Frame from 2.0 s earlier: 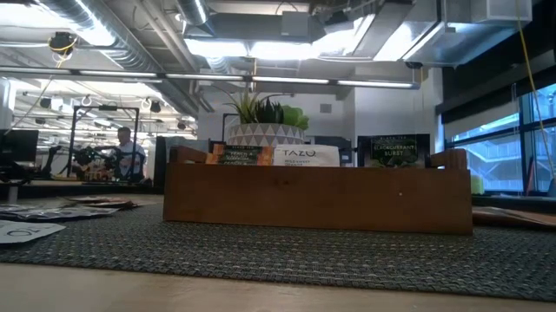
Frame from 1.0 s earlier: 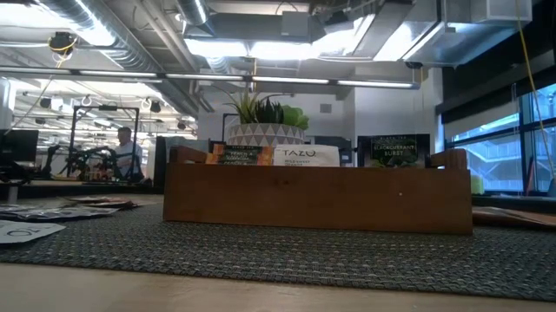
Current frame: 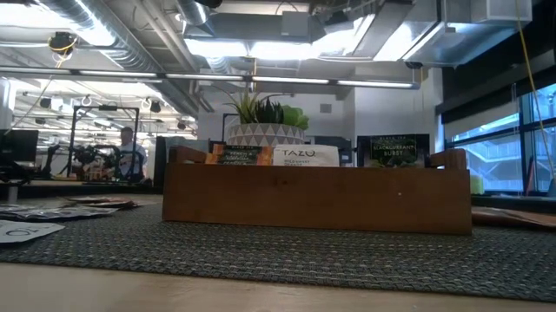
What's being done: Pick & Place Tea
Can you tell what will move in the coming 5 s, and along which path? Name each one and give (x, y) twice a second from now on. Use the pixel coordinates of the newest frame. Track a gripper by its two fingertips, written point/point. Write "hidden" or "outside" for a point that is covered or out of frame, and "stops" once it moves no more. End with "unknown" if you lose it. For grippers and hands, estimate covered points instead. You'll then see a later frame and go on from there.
robot's right gripper: outside outside outside outside outside outside outside outside outside outside (484, 10)/(484, 11)

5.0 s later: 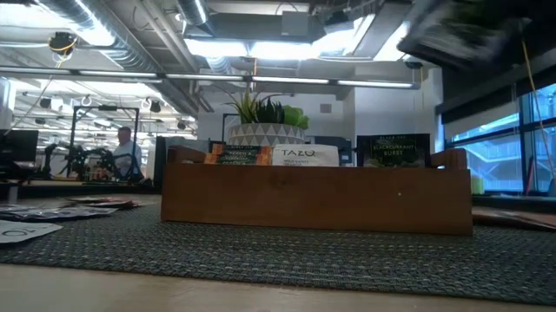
dark Blackcurrant Burst tea packet: (465, 22) (410, 65) (399, 134) (396, 158) (391, 179) stops
robot's left gripper: outside outside outside outside outside outside outside outside (298, 1)/outside (300, 8)/outside (296, 13)/outside
robot's right gripper: (484, 10)/(484, 11) (394, 56)/(394, 56) (410, 116)/(409, 116) (408, 130)/(406, 130) (424, 113)/(416, 114) (533, 122)/(515, 126) (546, 190)/(506, 184) (522, 155)/(492, 147) outside/(529, 186) outside/(547, 203) outside/(535, 202)

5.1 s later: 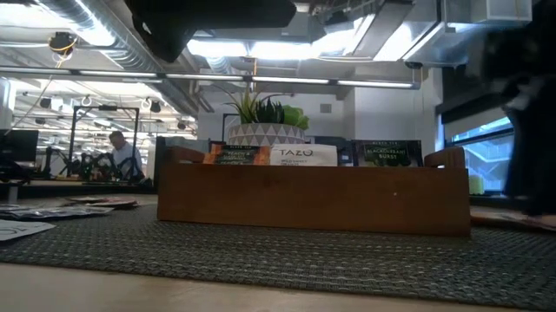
dark Blackcurrant Burst tea packet: (388, 179) (388, 179) (388, 179) (389, 179) (390, 180) (391, 180) (395, 180) (400, 179) stops
white and orange Tazo tea packet: (520, 217) (520, 217) (520, 217) (520, 217) (520, 216) (520, 215) (526, 218) (538, 222) stops
wooden tea box: (314, 195) (314, 195) (314, 195) (315, 195) (317, 195) (321, 195) stops
robot's left gripper: (296, 14)/outside (286, 52)/outside (289, 48)/outside (289, 48)/outside (289, 48)/outside (289, 48)/outside (292, 44)/outside (306, 25)/outside (322, 12)/outside (327, 21)/outside (331, 34)/outside
robot's right gripper: (533, 204)/(514, 186) (519, 184)/(502, 168) (518, 209)/(503, 189) (534, 224)/(513, 203) (524, 232)/(510, 212) (522, 229)/(522, 228) outside outside outside outside outside/(518, 163)

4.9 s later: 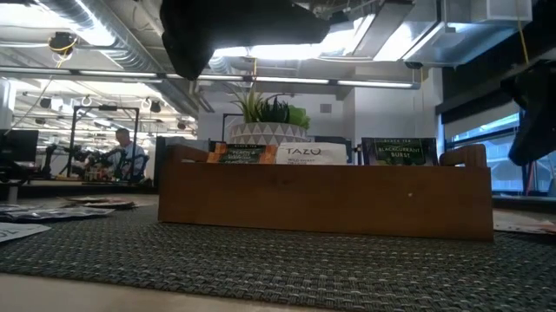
white and orange Tazo tea packet: (539, 223) (539, 223) (543, 227) (544, 232) (541, 235) (539, 238) (539, 239) (540, 241) stops
robot's left gripper: (330, 30)/outside (330, 38)/outside (328, 41)/outside (328, 40)/outside (364, 13)/outside (518, 120)/outside (536, 96)/outside outside outside outside outside
robot's right gripper: outside/(521, 148) outside/(535, 206) outside outside outside outside outside outside outside outside outside

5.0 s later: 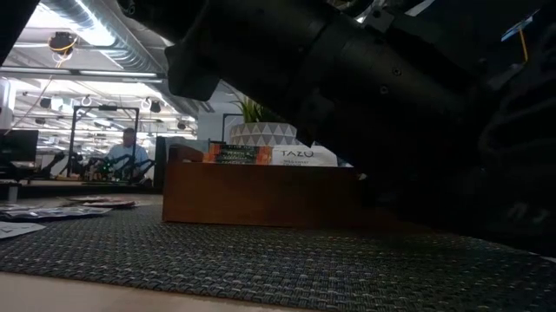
robot's right gripper: outside outside outside outside outside outside outside/(547, 206) outside/(536, 177) outside outside outside

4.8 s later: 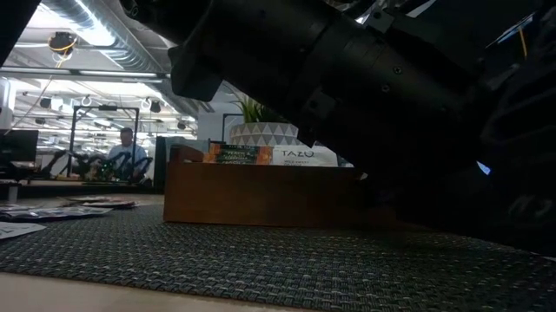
white and orange Tazo tea packet: (543, 242) (549, 236) (524, 117) (397, 11) (302, 73) (295, 117) (301, 134) (306, 150) (314, 172) (310, 188) (310, 188)
robot's right gripper: outside outside outside outside (309, 25)/(309, 25) (305, 71)/(305, 71) (316, 106)/(316, 106) (318, 108)/(318, 108) (326, 127)/(326, 127) (328, 102)/(335, 99) (352, 33)/(336, 50)

